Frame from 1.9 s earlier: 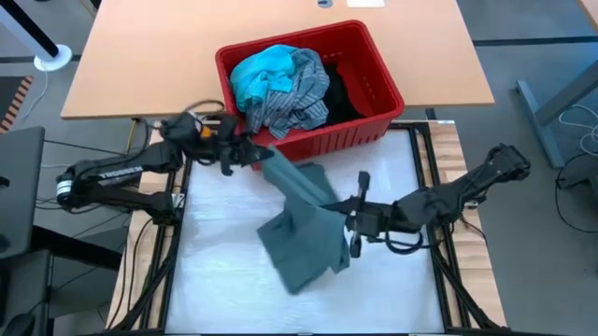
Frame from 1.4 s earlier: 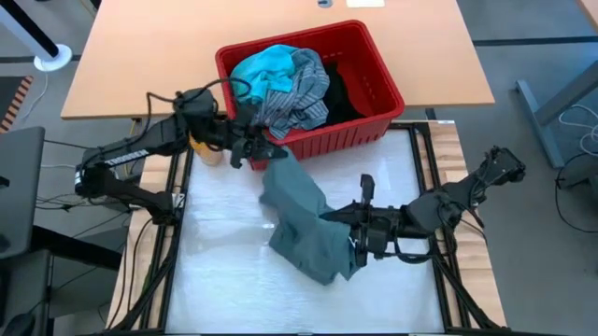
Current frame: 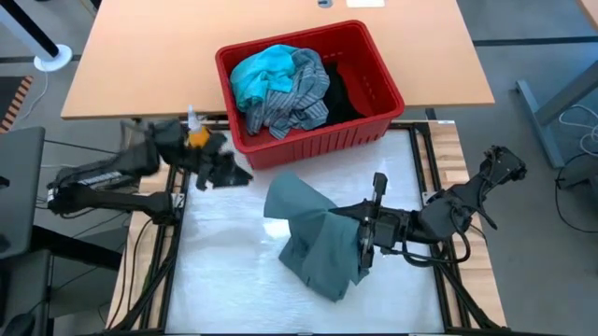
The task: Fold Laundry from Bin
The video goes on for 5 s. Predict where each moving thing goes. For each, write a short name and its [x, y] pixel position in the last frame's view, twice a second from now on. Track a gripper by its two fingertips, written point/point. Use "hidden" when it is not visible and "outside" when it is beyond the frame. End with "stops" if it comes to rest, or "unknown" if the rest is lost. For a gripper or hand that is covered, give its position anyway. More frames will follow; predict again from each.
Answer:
grey-green shorts: [319, 235] [319, 235] [320, 235] [320, 235] [317, 233] [312, 228] [308, 233] [316, 188] [314, 204] [309, 244] [306, 270]
robot's left gripper: [251, 177]/[247, 181] [266, 185]/[261, 186] [279, 196]/[268, 196] [284, 196]/[273, 197] [294, 196]/[281, 197] [280, 183]/[280, 183] [283, 195]/[283, 195] [306, 141]/[306, 141] [308, 156]/[308, 156] [294, 280]/[294, 280] [290, 267]/[290, 267]
robot's right gripper: [330, 212]/[330, 211] [330, 213]/[330, 212] [330, 213]/[330, 212] [330, 214]/[330, 213] [331, 217]/[331, 216] [337, 214]/[337, 213] [333, 244]/[333, 243] [346, 154]/[346, 153] [344, 160]/[344, 159] [332, 285]/[332, 284] [330, 257]/[330, 256]

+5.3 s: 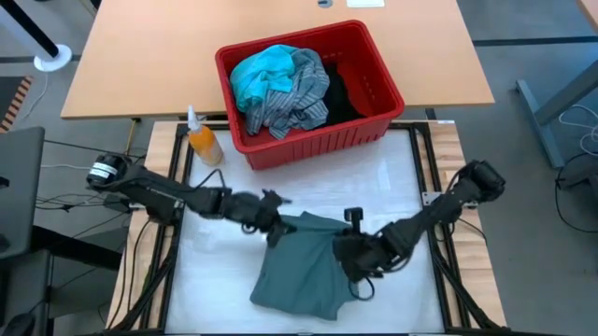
grey-green shorts: [306, 267] [307, 260] [307, 253] [307, 252] [308, 252] [308, 254] [308, 253] [306, 250] [305, 244] [310, 242] [338, 236]
robot's left gripper: [296, 232]/[296, 232] [292, 204]/[293, 205] [287, 192]/[289, 195] [286, 217]/[286, 223] [301, 222]/[301, 224] [301, 205]/[301, 205] [297, 223]/[297, 223] [281, 229]/[281, 229] [287, 218]/[287, 218] [283, 213]/[283, 213] [269, 209]/[269, 209]
robot's right gripper: [337, 238]/[337, 238] [340, 225]/[340, 219] [360, 227]/[359, 210] [325, 237]/[327, 225] [324, 242]/[324, 242] [327, 245]/[327, 245] [321, 227]/[321, 227] [323, 226]/[323, 225] [301, 228]/[301, 228] [269, 266]/[269, 265] [285, 268]/[285, 267]

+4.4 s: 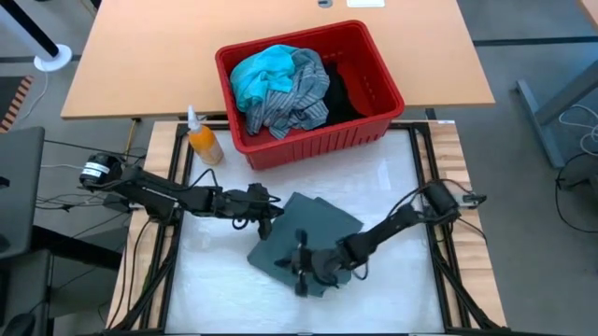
grey-green shorts: [305, 244] [332, 237] [360, 231] [377, 227] [377, 224] [379, 217] [374, 209] [366, 195] stops
robot's left gripper: [284, 213]/[284, 213] [273, 211]/[273, 211] [262, 209]/[262, 209] [268, 208]/[268, 208] [268, 204]/[268, 204] [268, 210]/[268, 210] [266, 215]/[266, 215] [266, 222]/[266, 222] [266, 215]/[266, 215] [277, 178]/[277, 178] [275, 157]/[275, 157]
robot's right gripper: [276, 261]/[276, 260] [278, 268]/[278, 267] [332, 255]/[332, 255] [341, 253]/[340, 253] [383, 285]/[383, 285] [409, 252]/[409, 252] [394, 243]/[395, 242] [390, 237]/[391, 237] [349, 227]/[350, 226] [360, 143]/[361, 143] [361, 98]/[362, 98]

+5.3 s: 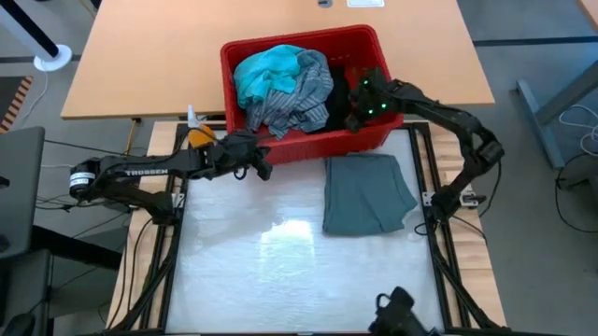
turquoise shorts: [267, 73] [270, 70] [270, 70] [270, 70] [271, 70] [271, 69] [264, 87] [248, 140] [248, 246] [249, 296] [251, 262]
robot's left gripper: [267, 149]/[267, 149] [264, 141]/[264, 141] [252, 109]/[252, 109] [263, 83]/[264, 86] [258, 81]/[262, 93] [263, 84]/[263, 84] [264, 56]/[264, 56] [186, 112]/[186, 112] [227, 259]/[227, 260] [245, 210]/[245, 210] [230, 174]/[231, 177]
robot's right gripper: [350, 117]/[350, 116] [339, 109]/[340, 108] [338, 96]/[338, 96] [323, 117]/[324, 117] [321, 120]/[322, 120] [324, 122]/[324, 122] [327, 116]/[327, 116] [341, 128]/[341, 127] [332, 220]/[332, 219] [332, 269]/[332, 268] [334, 262]/[334, 262]

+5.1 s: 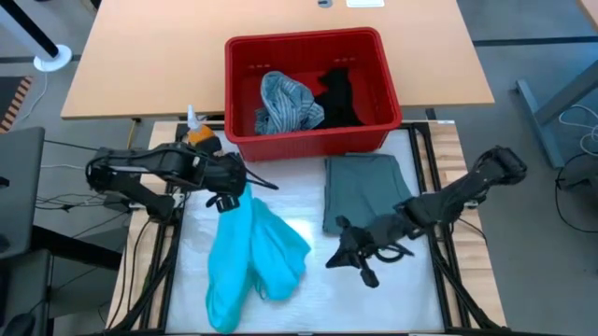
turquoise shorts: [251, 256] [252, 258] [252, 257] [254, 252] [259, 242] [259, 241] [261, 239] [265, 234] [275, 252] [286, 259] [289, 255]
robot's left gripper: [231, 170]/[233, 176] [246, 200]/[249, 213] [235, 277]/[230, 290] [231, 310]/[222, 319] [244, 320]/[235, 326] [240, 313]/[230, 318] [231, 315]/[220, 318] [238, 300]/[234, 302] [243, 258]/[243, 258] [223, 201]/[223, 201] [236, 218]/[236, 218]
robot's right gripper: [328, 267]/[328, 266] [310, 289]/[308, 287] [296, 297]/[289, 291] [290, 293]/[281, 285] [301, 272]/[299, 267] [302, 272]/[300, 270] [301, 270]/[300, 268] [300, 271]/[299, 269] [318, 268]/[317, 267] [316, 200]/[315, 199] [307, 224]/[307, 222]

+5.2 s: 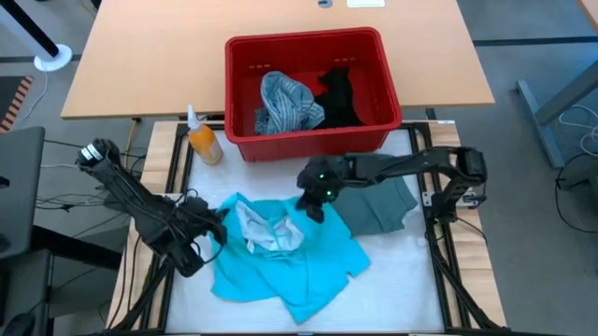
turquoise shorts: [288, 255] [278, 249] [276, 249] [276, 249] [275, 249] [274, 249] [273, 249] [273, 249] [271, 243] [277, 245] [288, 243]
robot's left gripper: [230, 210]/[230, 210] [218, 190]/[218, 190] [217, 191]/[217, 191] [218, 188]/[218, 188] [218, 191]/[218, 191] [217, 191]/[217, 191] [217, 189]/[217, 189] [217, 191]/[217, 191] [217, 193]/[217, 193] [224, 203]/[224, 203] [215, 225]/[215, 225]
robot's right gripper: [296, 211]/[296, 208] [302, 219]/[303, 206] [316, 261]/[313, 244] [318, 252]/[314, 237] [304, 242]/[303, 231] [304, 237]/[304, 237] [309, 255]/[303, 239] [301, 245]/[297, 228] [297, 228]/[296, 226] [310, 211]/[310, 210] [350, 189]/[350, 188]

